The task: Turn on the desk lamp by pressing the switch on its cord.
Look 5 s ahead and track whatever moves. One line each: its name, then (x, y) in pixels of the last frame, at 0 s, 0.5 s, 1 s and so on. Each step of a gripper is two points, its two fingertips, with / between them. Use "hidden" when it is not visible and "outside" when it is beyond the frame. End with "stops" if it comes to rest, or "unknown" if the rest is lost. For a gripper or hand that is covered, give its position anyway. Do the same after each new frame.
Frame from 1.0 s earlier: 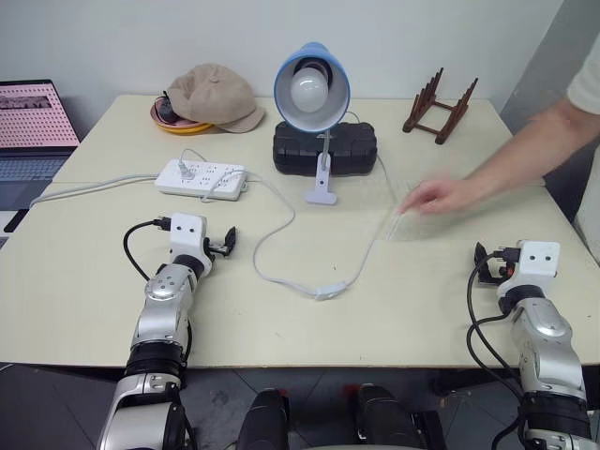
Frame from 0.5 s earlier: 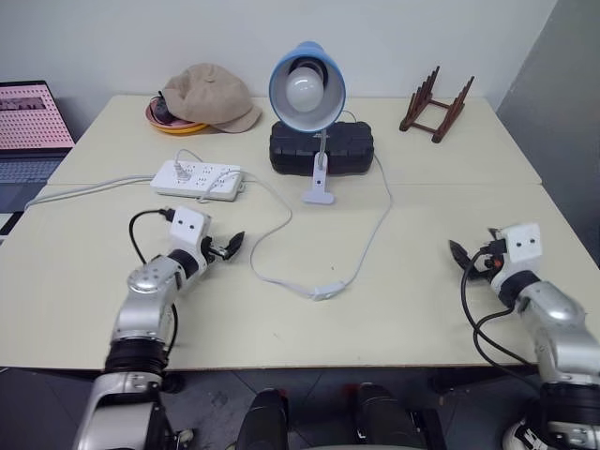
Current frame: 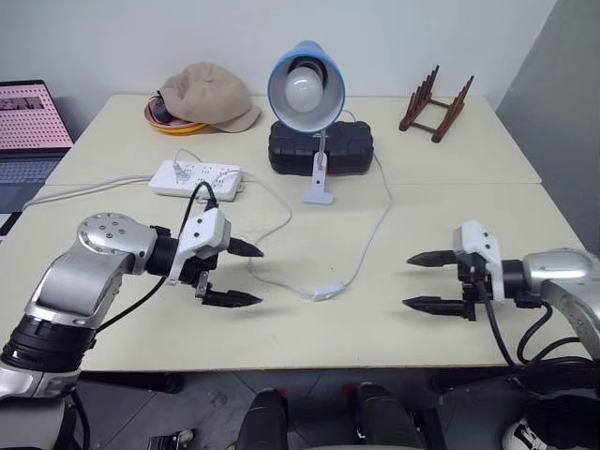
white inline cord switch: (328, 292) (328, 292) (328, 292) (325, 282) (350, 240) (349, 252) (347, 255) (345, 258) (355, 256) (367, 255) (371, 254)
left gripper: (262, 300)/(264, 255) (274, 300)/(275, 255) (279, 304)/(278, 259) (281, 303)/(280, 259) (337, 271)/(325, 243) (345, 268)/(333, 247) (346, 265)/(335, 249) (347, 262)/(337, 250) (334, 265)/(323, 242) (317, 268)/(305, 233) (307, 267)/(295, 227)
right gripper: (402, 301)/(406, 262) (343, 298)/(343, 257) (337, 310)/(332, 274) (333, 290)/(333, 278) (356, 257)/(362, 247) (354, 267)/(360, 256) (352, 270)/(359, 259) (351, 274)/(357, 262) (359, 273)/(364, 258) (369, 272)/(373, 252) (378, 276)/(381, 250)

